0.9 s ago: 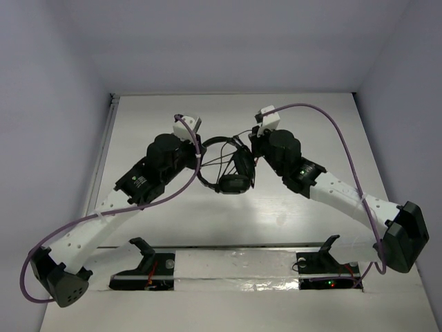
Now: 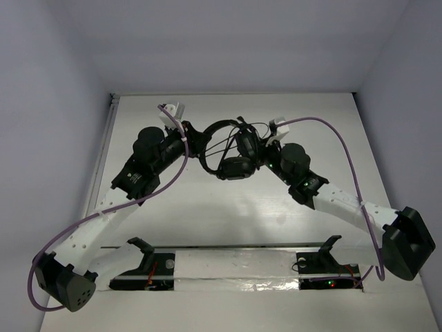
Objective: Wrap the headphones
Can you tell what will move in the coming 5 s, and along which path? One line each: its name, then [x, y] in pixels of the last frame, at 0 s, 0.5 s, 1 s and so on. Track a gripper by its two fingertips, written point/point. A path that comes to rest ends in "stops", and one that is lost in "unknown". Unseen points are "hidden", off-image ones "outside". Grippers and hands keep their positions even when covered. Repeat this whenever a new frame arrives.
black wired headphones: [230, 149] [228, 145] [228, 138] [230, 121] [237, 135] [243, 142] [246, 142] [242, 140] stops
robot's left gripper: [207, 134]/[210, 134] [200, 129]/[203, 129] [202, 129]/[205, 128] [202, 118]/[205, 117] [207, 130]/[210, 130] [217, 139]/[220, 139] [222, 139]/[225, 140] [211, 129]/[224, 129] [188, 130]/[213, 127] [162, 125]/[188, 117] [138, 146]/[163, 140]
robot's right gripper: [237, 147]/[245, 144] [238, 155]/[248, 152] [232, 167]/[247, 161] [243, 175]/[255, 169] [274, 170]/[274, 170] [273, 169]/[273, 169] [273, 169]/[275, 169] [273, 169]/[275, 169] [274, 169]/[274, 169] [287, 156]/[298, 155] [309, 150]/[325, 153]

